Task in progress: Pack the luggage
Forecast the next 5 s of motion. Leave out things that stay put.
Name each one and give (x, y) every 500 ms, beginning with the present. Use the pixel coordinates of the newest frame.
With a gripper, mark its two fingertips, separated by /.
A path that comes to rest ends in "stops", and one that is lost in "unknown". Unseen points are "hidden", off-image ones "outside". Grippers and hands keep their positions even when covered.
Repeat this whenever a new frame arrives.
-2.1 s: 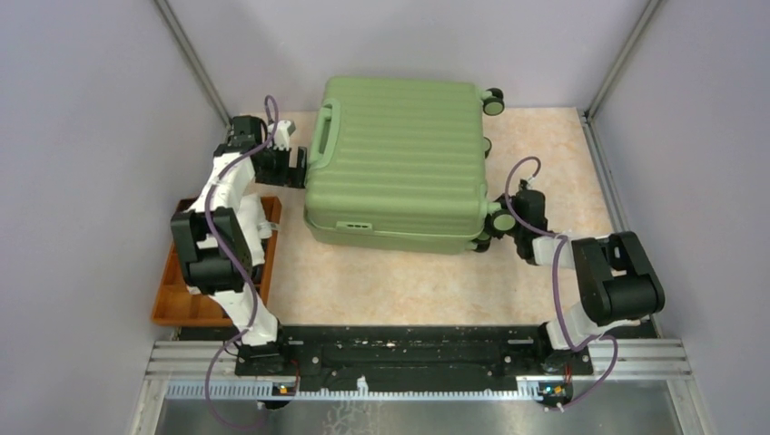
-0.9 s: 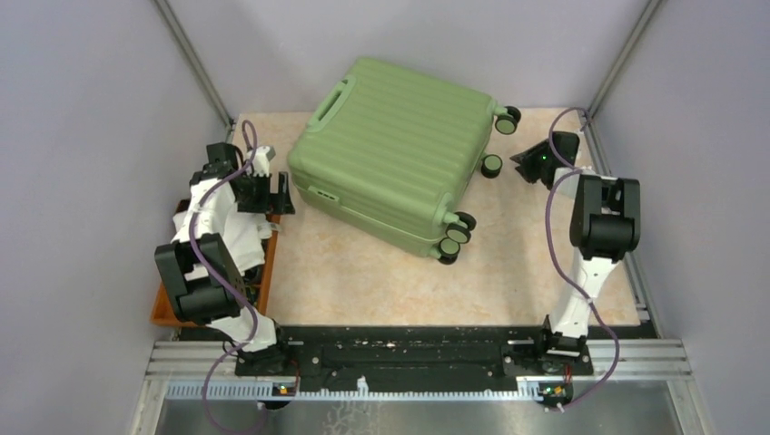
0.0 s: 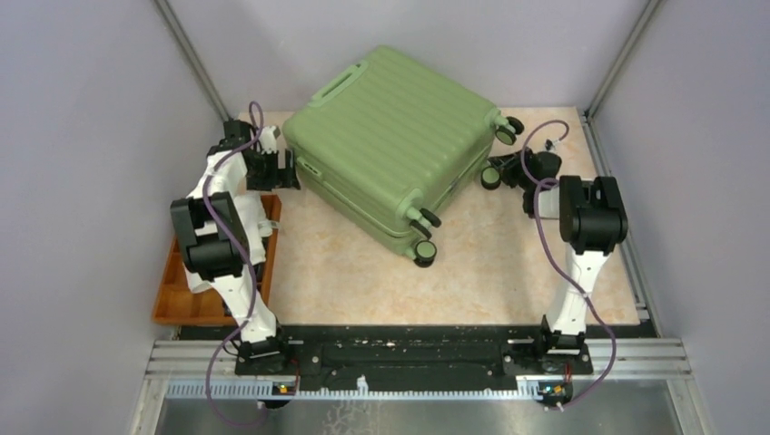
green hard-shell suitcase: (391, 148) (391, 153) (391, 159) (386, 160) (379, 163) stops
robot's left gripper: (274, 190)/(301, 188) (277, 177)/(303, 175) (276, 190)/(302, 187) (287, 180)/(312, 178) (280, 154)/(304, 155) (252, 167)/(275, 168) (253, 181)/(280, 192) (274, 196)/(298, 209) (277, 189)/(294, 198) (277, 186)/(293, 193) (276, 185)/(292, 191)
robot's right gripper: (487, 162)/(489, 166) (473, 214)/(479, 222) (497, 173)/(506, 185) (464, 185)/(471, 193) (442, 238)/(455, 246) (446, 241)/(463, 243) (449, 235)/(470, 236) (458, 230)/(480, 231) (449, 235)/(468, 235) (442, 224)/(455, 219) (439, 223)/(443, 219)

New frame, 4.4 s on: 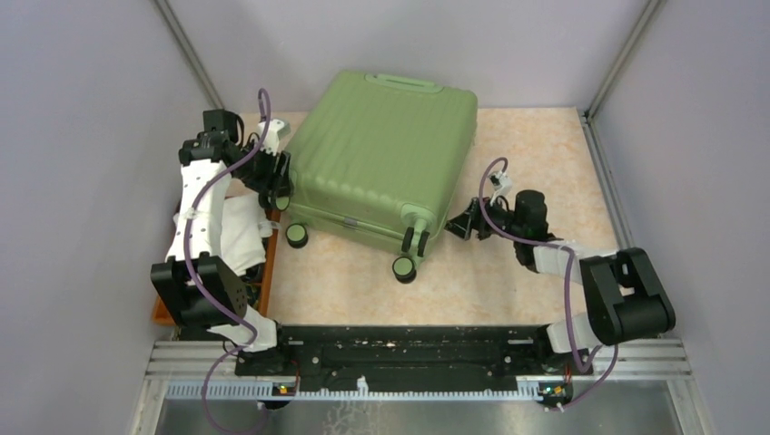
robot's left gripper: (277, 186)/(293, 193) (277, 185)/(293, 191) (277, 184)/(292, 190) (277, 184)/(292, 188) (279, 181)/(294, 184) (282, 179)/(297, 182) (282, 174)/(296, 178) (279, 173)/(306, 181) (244, 149)/(273, 156) (259, 173)/(285, 174) (281, 182)/(303, 187)
robot's right gripper: (443, 224)/(458, 220) (439, 223)/(445, 218) (439, 223)/(439, 222) (442, 226)/(442, 226) (445, 236)/(445, 236) (434, 251)/(434, 251) (420, 259)/(420, 259) (445, 246)/(460, 247) (468, 227)/(481, 235) (467, 196)/(477, 204) (473, 155)/(482, 162)

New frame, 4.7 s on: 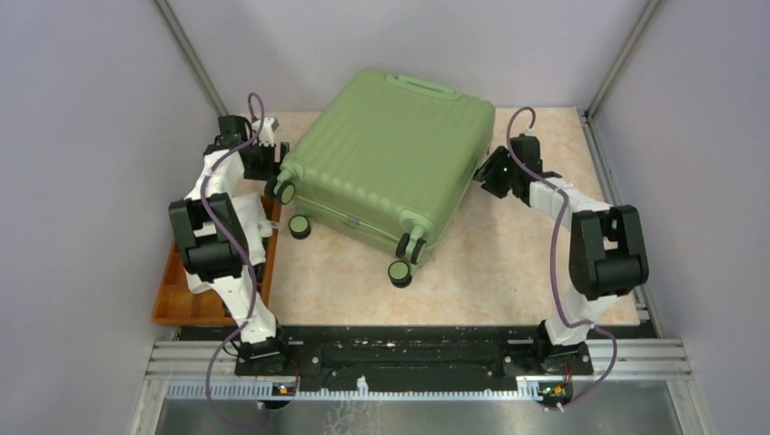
green hard-shell suitcase: (389, 163) (397, 161) (403, 159) stops
robot's left gripper: (271, 177)/(295, 179) (293, 198)/(314, 204) (259, 183)/(287, 194) (318, 212)/(337, 231) (321, 218)/(343, 230) (317, 205)/(330, 208) (315, 197)/(328, 200) stops
robot's right gripper: (470, 177)/(480, 185) (471, 136)/(479, 143) (489, 172)/(515, 189) (494, 225)/(520, 239) (490, 228)/(515, 236) (477, 225)/(495, 227) (464, 228)/(480, 226) (464, 225)/(473, 222) (473, 220)/(473, 220) (476, 224)/(476, 224) (470, 229)/(471, 229)

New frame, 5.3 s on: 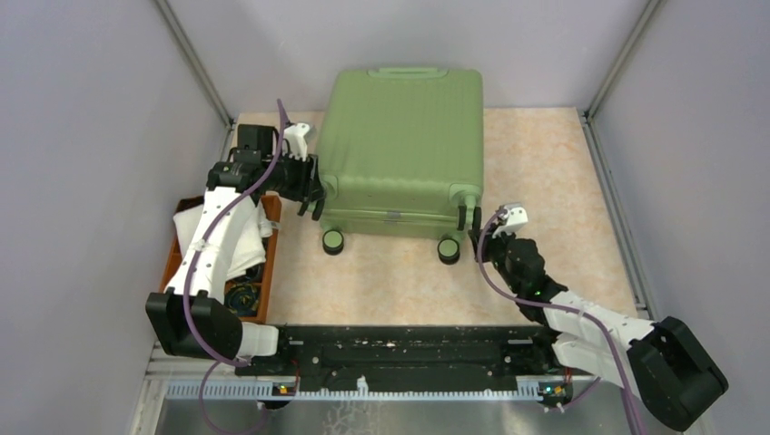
robot's right gripper: (469, 231)/(469, 231) (468, 232)/(490, 230) (461, 226)/(473, 222) (465, 224)/(470, 222) (478, 228)/(496, 226) (462, 226)/(474, 222) (464, 225)/(466, 224) (471, 227)/(471, 227) (470, 230)/(470, 230) (461, 236)/(461, 236) (463, 241)/(469, 240)

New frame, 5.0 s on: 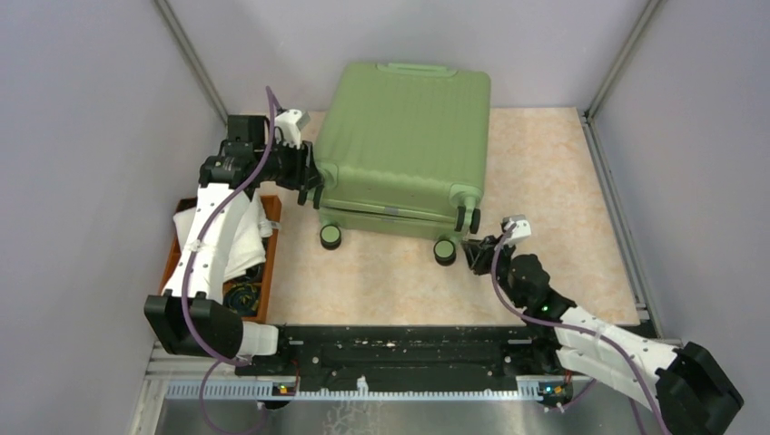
robot's left gripper: (312, 176)/(324, 180) (312, 174)/(325, 178) (312, 175)/(324, 178) (312, 175)/(324, 179) (312, 176)/(324, 179) (312, 176)/(324, 179) (313, 176)/(325, 180) (313, 174)/(323, 177) (320, 169)/(335, 177) (289, 197)/(317, 211) (298, 197)/(314, 203)
robot's right gripper: (463, 241)/(469, 240) (475, 233)/(493, 233) (462, 224)/(473, 219) (462, 223)/(471, 218) (465, 229)/(476, 226) (465, 229)/(466, 229) (469, 236)/(469, 236) (461, 240)/(462, 240) (446, 246)/(447, 246) stops

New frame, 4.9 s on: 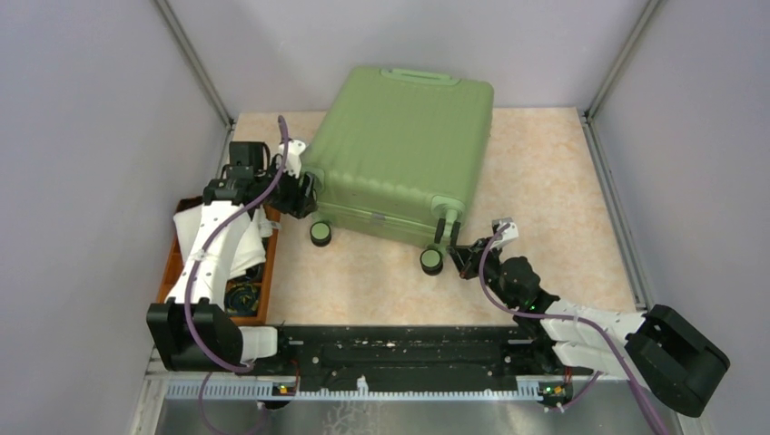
robot's left gripper: (299, 198)/(317, 207) (295, 190)/(312, 197) (298, 194)/(314, 200) (297, 186)/(314, 192) (294, 184)/(310, 189) (294, 188)/(310, 194) (313, 201)/(328, 207) (320, 203)/(341, 218) (283, 168)/(308, 186) (299, 194)/(317, 203) (317, 220)/(332, 234)
robot's right gripper: (448, 246)/(448, 246) (449, 246)/(449, 246) (446, 247)/(446, 247) (430, 246)/(430, 246) (406, 239)/(407, 239) (383, 236)/(389, 235) (404, 245)/(432, 243) (438, 222)/(467, 225) (510, 132)/(537, 149) (494, 142)/(512, 155) (457, 121)/(476, 130)

